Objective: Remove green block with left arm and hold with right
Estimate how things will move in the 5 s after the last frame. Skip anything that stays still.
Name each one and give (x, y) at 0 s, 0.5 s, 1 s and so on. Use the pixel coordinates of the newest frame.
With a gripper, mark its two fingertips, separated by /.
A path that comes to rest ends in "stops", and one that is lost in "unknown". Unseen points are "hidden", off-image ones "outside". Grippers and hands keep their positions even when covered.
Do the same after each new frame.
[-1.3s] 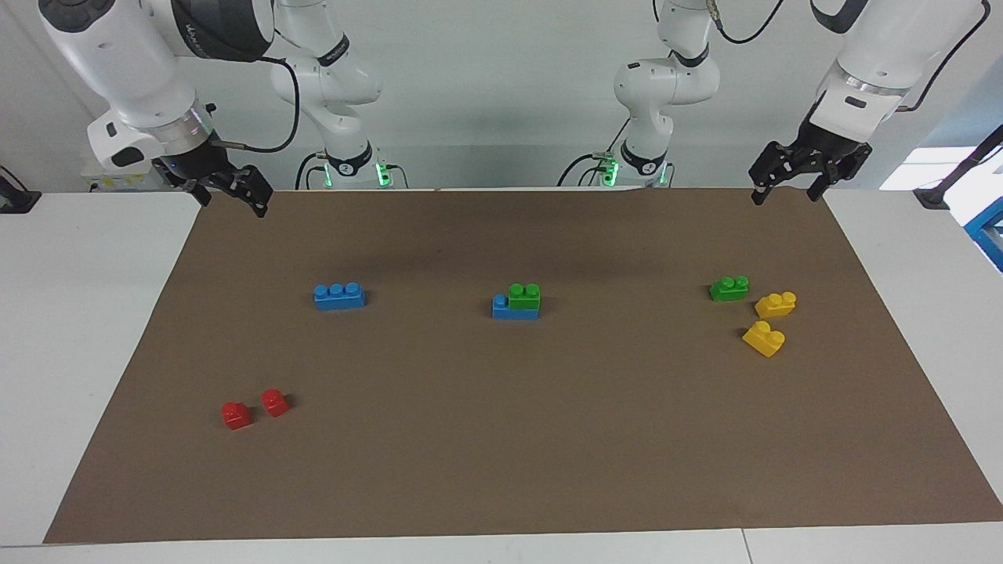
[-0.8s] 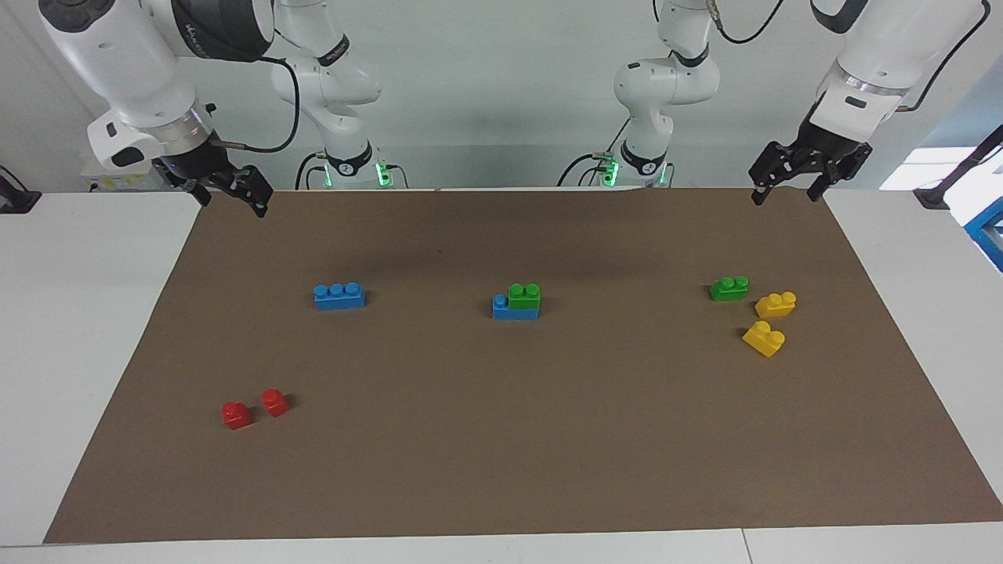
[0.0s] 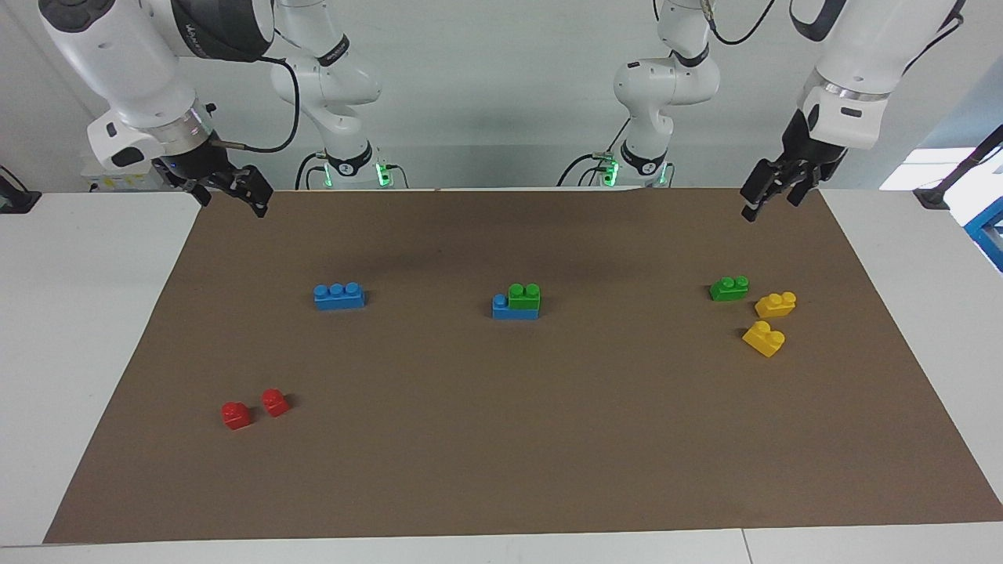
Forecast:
robot's left gripper: (752, 216)/(794, 202) (727, 228)/(759, 206) (727, 228)/(759, 206) (719, 233)/(745, 208) (718, 233)/(744, 209) (714, 236)/(736, 210) (710, 238)/(730, 211) (710, 238)/(730, 211) (707, 240)/(723, 212) stops
robot's right gripper: (209, 202)/(261, 212) (209, 202)/(261, 212) (209, 202)/(261, 212) (209, 202)/(261, 212) (189, 205)/(240, 217) (185, 205)/(234, 220) (265, 207)/(275, 242) (326, 231)/(325, 270) (383, 259)/(380, 298) (419, 262)/(419, 300) (450, 278)/(448, 314)

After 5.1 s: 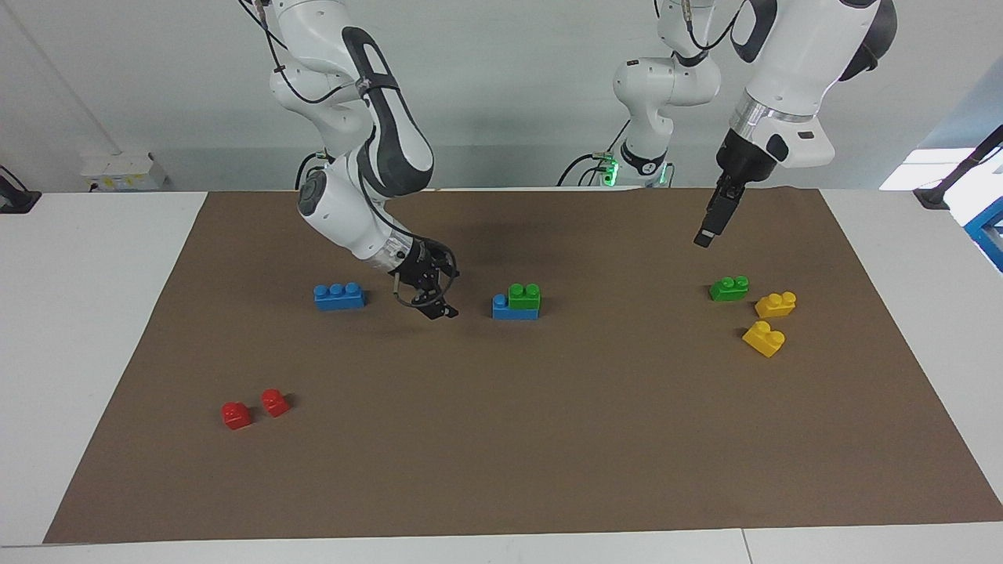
robot's left gripper: (705, 241)/(718, 212) (701, 244)/(710, 213) (701, 244)/(710, 213) (698, 246)/(704, 214) (697, 246)/(701, 214) (697, 246)/(701, 214) (695, 248)/(695, 215) (694, 249)/(693, 215) (694, 249)/(693, 215) (691, 251)/(685, 216) (691, 251)/(685, 216)
robot's right gripper: (455, 278)/(453, 314) (465, 289)/(464, 324) (476, 296)/(475, 330) (489, 300)/(488, 333) (498, 301)/(498, 333) (506, 300)/(507, 331) (511, 306)/(512, 327) stops

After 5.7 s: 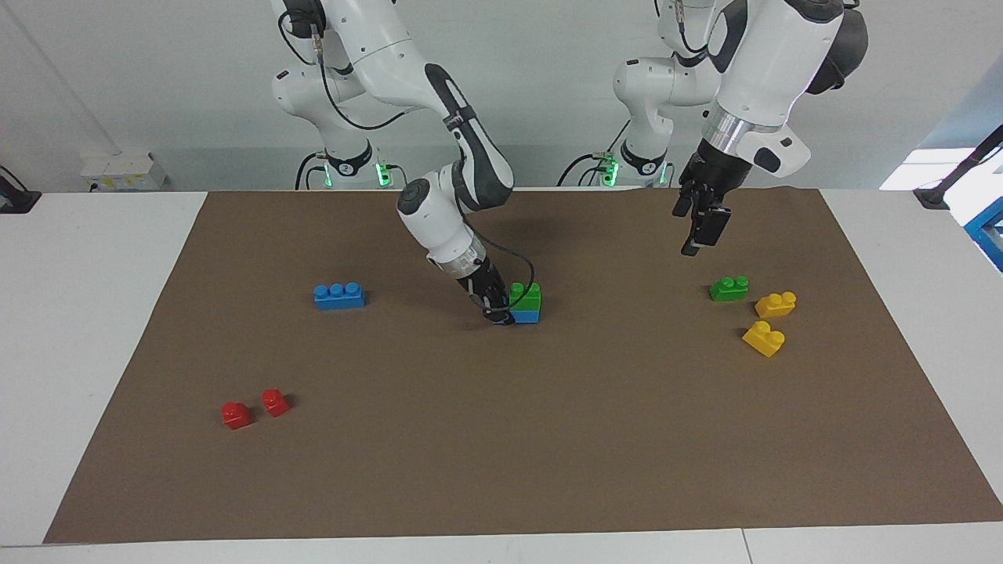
robot's left gripper: (686, 253)/(675, 217) (613, 252)/(598, 218) (617, 253)/(601, 219) (590, 259)/(579, 225) (563, 268)/(554, 237) (545, 284)/(537, 255) (539, 295)/(530, 266) (538, 303)/(530, 276) (536, 304)/(529, 282) (535, 301)/(532, 291) (537, 293)/(534, 284)

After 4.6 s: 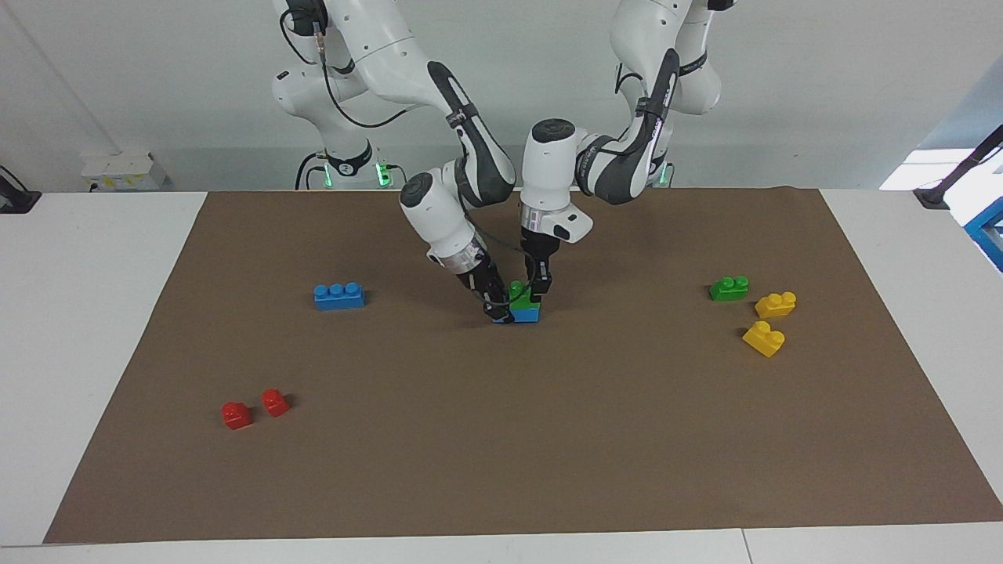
green block: (525, 295) (544, 285) (570, 279) (639, 295) (701, 311) (701, 321) stops
long blue block: (516, 310) (516, 310) (510, 311) (464, 313) (421, 315) (399, 312) (378, 313) (364, 314) (359, 316) stops
robot's left gripper: (535, 301)/(532, 291) (541, 289)/(537, 279) (581, 284)/(578, 274) (669, 307)/(670, 295) (711, 321)/(715, 310) (710, 332)/(715, 321) (709, 334)/(716, 324) (713, 339)/(730, 317) (739, 330)/(767, 306) (763, 267)/(807, 254) (764, 211)/(811, 199)
robot's right gripper: (510, 311)/(511, 321) (510, 311)/(511, 321) (510, 311)/(511, 321) (489, 311)/(491, 323) (416, 317)/(419, 329) (394, 315)/(397, 327) (368, 315)/(371, 327) (354, 318)/(357, 329) (350, 320)/(353, 330) (351, 319)/(355, 330) (351, 310)/(360, 337)

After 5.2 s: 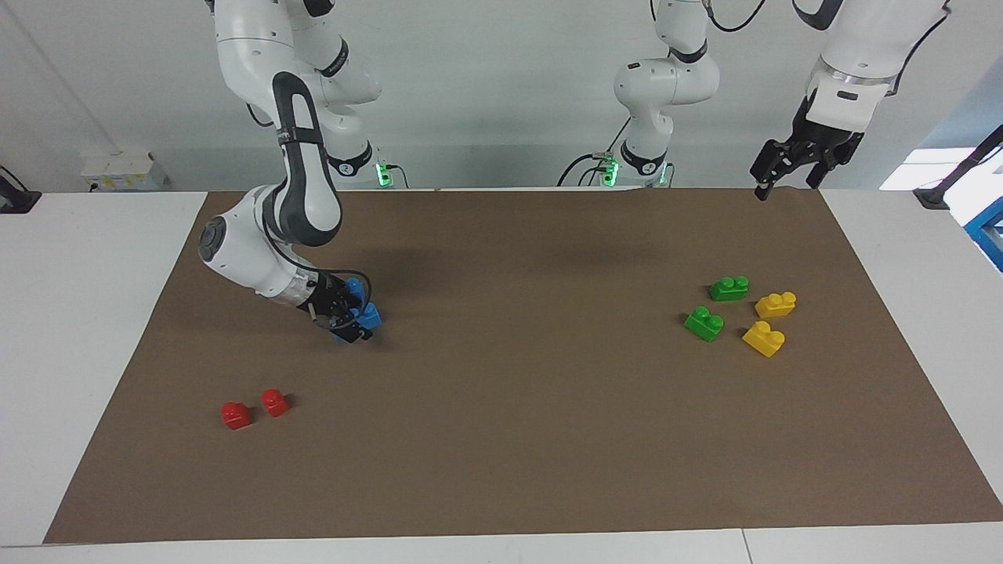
robot's right gripper: (359, 306)/(369, 336) (358, 304)/(370, 333) (350, 297)/(368, 323) (340, 294)/(361, 318) (329, 293)/(356, 315) (309, 283)/(342, 302) (282, 254)/(325, 264) (259, 184)/(310, 190) (247, 189)/(300, 194) (238, 187)/(291, 194) (231, 186)/(286, 194)

